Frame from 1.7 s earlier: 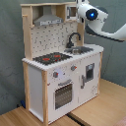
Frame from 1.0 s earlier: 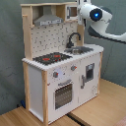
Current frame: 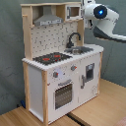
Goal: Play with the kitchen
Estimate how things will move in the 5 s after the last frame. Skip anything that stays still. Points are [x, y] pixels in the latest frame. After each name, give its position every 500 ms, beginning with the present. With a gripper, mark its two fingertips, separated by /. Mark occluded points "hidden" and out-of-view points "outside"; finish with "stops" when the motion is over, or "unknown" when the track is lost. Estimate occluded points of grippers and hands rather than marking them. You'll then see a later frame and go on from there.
gripper: [83, 4]/[85, 17] [84, 8]/[86, 21] [81, 14]/[85, 25] [76, 22]/[83, 31] [75, 28]/[83, 36] [76, 35]/[84, 42] [73, 42]/[82, 47] [70, 49]/[79, 53] [69, 56]/[78, 58] [71, 61]/[79, 62] [73, 66]/[81, 66]

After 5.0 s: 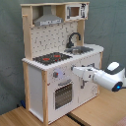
gripper: [73, 66]/[81, 66] [77, 67]/[85, 67] [81, 69]/[88, 69] [84, 69]/[91, 70] [84, 66]/[91, 70] [82, 65]/[89, 69] [81, 65]/[87, 69] [80, 65]/[85, 70] [79, 67]/[84, 72] [77, 68]/[81, 74] [74, 65]/[78, 72]

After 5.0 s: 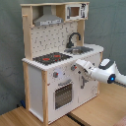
gripper: [74, 65]/[78, 72] [71, 65]/[75, 72] [72, 69]/[72, 69] [73, 68]/[73, 68] [73, 68]/[73, 68] [73, 68]/[73, 68] [73, 69]/[73, 69] [73, 69]/[73, 69] [73, 69]/[73, 69] [71, 70]/[74, 68] [69, 73]/[75, 69]

